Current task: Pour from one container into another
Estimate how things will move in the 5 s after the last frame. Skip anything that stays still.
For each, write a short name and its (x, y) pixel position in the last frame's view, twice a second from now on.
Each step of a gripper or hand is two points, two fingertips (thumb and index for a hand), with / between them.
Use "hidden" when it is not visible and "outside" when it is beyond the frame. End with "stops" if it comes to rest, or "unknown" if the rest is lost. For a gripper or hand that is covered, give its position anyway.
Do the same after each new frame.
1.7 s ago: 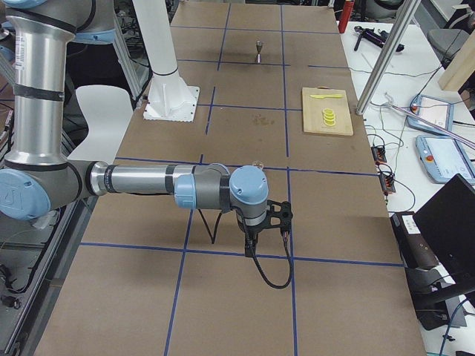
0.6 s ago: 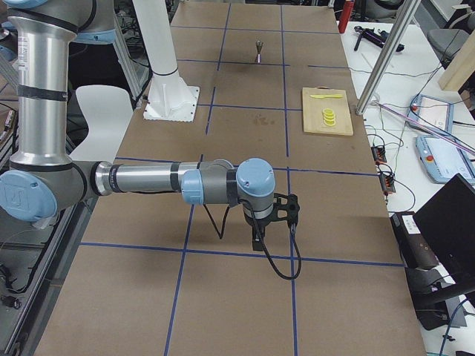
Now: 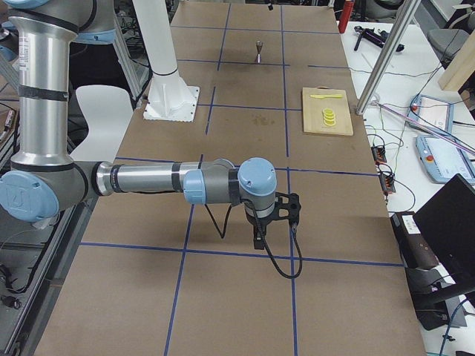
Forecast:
robot's left gripper: (271, 7)/(271, 13) (254, 26)/(255, 32) (246, 39)/(247, 46) (249, 47)/(251, 55) (252, 51)/(254, 59) (255, 51)/(256, 58) (258, 49)/(260, 57) (261, 52)/(263, 59) (262, 52)/(264, 57) (263, 52)/(264, 56) (264, 49)/(264, 51)
robot's right gripper: (262, 216)/(260, 243) (263, 205)/(261, 232) (263, 179)/(259, 203) (253, 154)/(247, 176) (246, 144)/(239, 164) (244, 142)/(236, 162) stops

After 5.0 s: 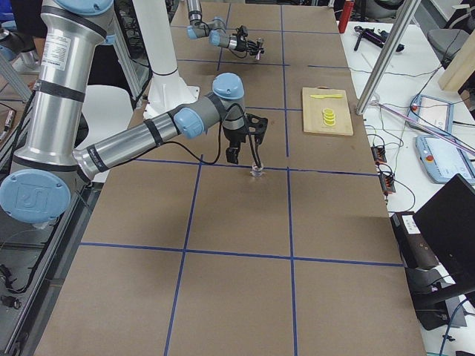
metal jigger: (259, 49) (260, 44) (260, 39) (261, 38) (261, 40) stops
robot's left gripper: (264, 49)/(264, 51) (265, 42)/(265, 44) (266, 40)/(266, 41) (266, 42)/(266, 44) (266, 46)/(266, 47) stops
robot's right gripper: (242, 145)/(235, 165) (237, 150)/(232, 169) (240, 156)/(238, 174) (239, 155)/(238, 172) (244, 149)/(244, 165) (248, 154)/(249, 169) (250, 156)/(252, 170) (252, 161)/(254, 175) (259, 160)/(261, 174) stops

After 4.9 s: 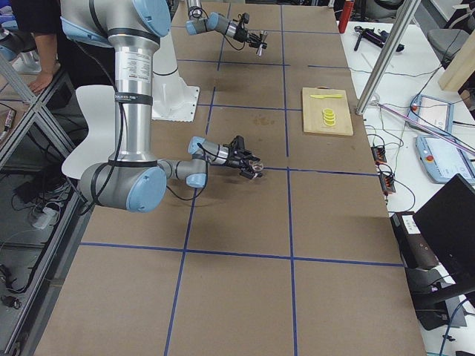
small clear glass cup: (258, 169) (258, 169) (258, 169) (257, 169) (257, 169) (260, 164) (266, 155) (272, 145) (273, 131) (272, 116) (270, 101)
metal jigger: (261, 44) (261, 44) (261, 44) (261, 44) (261, 44) (261, 46) (261, 49) (259, 63) (257, 71) (256, 79) (255, 86)
robot's left gripper: (267, 47)/(267, 49) (267, 47)/(267, 49) (267, 48)/(267, 49) (267, 48)/(267, 49) (267, 48)/(267, 49) (267, 48)/(267, 49) (267, 51)/(266, 53) (265, 70)/(264, 72) (261, 79)/(259, 81) (259, 85)/(256, 87) (259, 94)/(256, 96)
robot's right gripper: (260, 162)/(262, 175) (260, 163)/(262, 176) (260, 163)/(262, 177) (260, 165)/(262, 177) (261, 168)/(262, 176) (261, 164)/(263, 172) (269, 155)/(271, 163) (275, 144)/(278, 152) (276, 130)/(281, 136) (273, 112)/(278, 117) (269, 102)/(275, 106)

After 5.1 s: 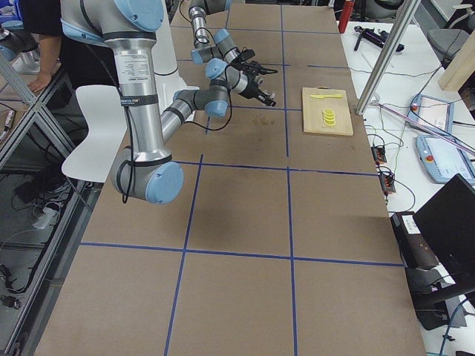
small clear glass cup: (270, 97) (267, 90) (265, 85) (265, 85) (262, 82) (261, 80) (262, 79) (264, 78) stops
robot's right gripper: (269, 98)/(275, 102) (266, 88)/(272, 92) (265, 88)/(271, 92) (264, 89)/(270, 91) (262, 87)/(268, 89) (261, 87)/(267, 88) (262, 83)/(269, 82) (264, 80)/(271, 79) (267, 82)/(273, 79) (268, 82)/(274, 77) (268, 78)/(275, 73)

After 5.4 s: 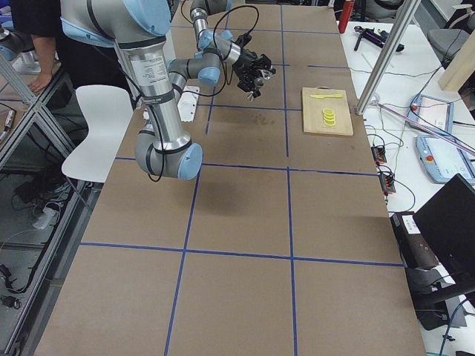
small clear glass cup: (266, 74) (267, 73) (268, 71) (270, 73) (273, 93) (275, 112) (278, 130) (278, 142) (276, 146) (275, 151) (271, 151)
metal jigger: (255, 90) (255, 89) (257, 87) (261, 82) (266, 72) (271, 61) (275, 51) (272, 41) (270, 38) (268, 36) (265, 40)
white chair: (100, 133) (100, 133) (100, 133) (100, 133) (100, 133) (100, 133) (100, 134) (97, 137) (88, 143) (78, 149) (66, 172)
robot's left gripper: (260, 97)/(257, 99) (260, 97)/(257, 98) (261, 95)/(258, 96) (266, 90)/(263, 91) (275, 81)/(272, 82) (280, 66)/(278, 68) (280, 55)/(279, 57) (277, 45)/(276, 46) (278, 33)/(279, 35) (275, 35)/(276, 36) (268, 46)/(268, 48)
robot's right gripper: (268, 78)/(275, 73) (269, 76)/(275, 72) (270, 74)/(276, 73) (272, 73)/(277, 76) (279, 86)/(283, 91) (284, 112)/(288, 118) (277, 137)/(280, 145) (280, 146)/(281, 155) (279, 155)/(278, 165) (278, 156)/(275, 165) (275, 153)/(273, 163)

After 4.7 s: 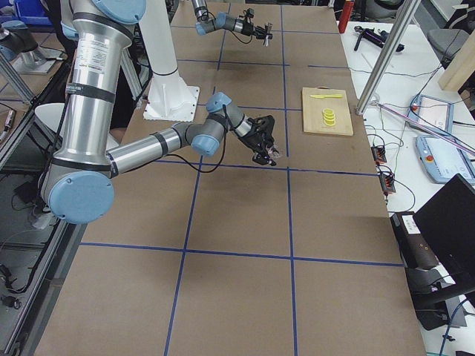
small clear glass cup: (274, 153) (269, 150) (265, 148) (264, 147) (263, 147) (262, 147) (260, 148) (257, 150) (253, 151) (248, 156) (243, 162)
metal jigger: (267, 35) (263, 43) (260, 50) stops
white chair: (74, 152) (60, 188) (50, 215) (50, 225) (50, 233) stops
person's hand: outside outside (54, 160)/(65, 157) (58, 162)/(67, 162) (63, 161)/(69, 162) (70, 127)/(65, 129) outside outside outside outside outside
robot's left gripper: (271, 39)/(271, 41) (267, 50)/(267, 51) (266, 52)/(266, 54) (265, 54)/(265, 56) (265, 54)/(265, 57) (264, 52)/(264, 58) (260, 51)/(259, 59) (256, 51)/(255, 58) (250, 49)/(246, 56) (244, 43)/(240, 50) (239, 37)/(233, 44)
robot's right gripper: (277, 155)/(275, 165) (272, 151)/(270, 161) (269, 149)/(267, 158) (268, 148)/(266, 157) (267, 148)/(266, 157) (267, 147)/(265, 157) (265, 147)/(263, 156) (261, 149)/(260, 158) (259, 152)/(257, 160) (253, 156)/(252, 165) (249, 163)/(247, 171)

